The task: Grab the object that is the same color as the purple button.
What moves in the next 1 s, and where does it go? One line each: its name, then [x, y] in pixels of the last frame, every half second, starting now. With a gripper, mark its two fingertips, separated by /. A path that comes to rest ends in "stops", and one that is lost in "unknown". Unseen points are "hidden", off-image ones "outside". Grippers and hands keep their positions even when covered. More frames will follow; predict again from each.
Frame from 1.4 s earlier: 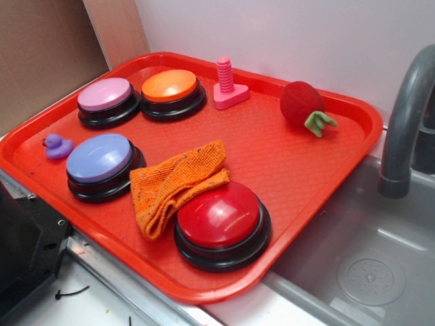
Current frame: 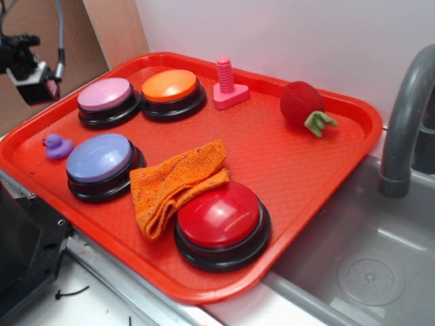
robot's right gripper: outside/[51, 96] [22, 135]/[74, 125] [43, 152]/[91, 141]

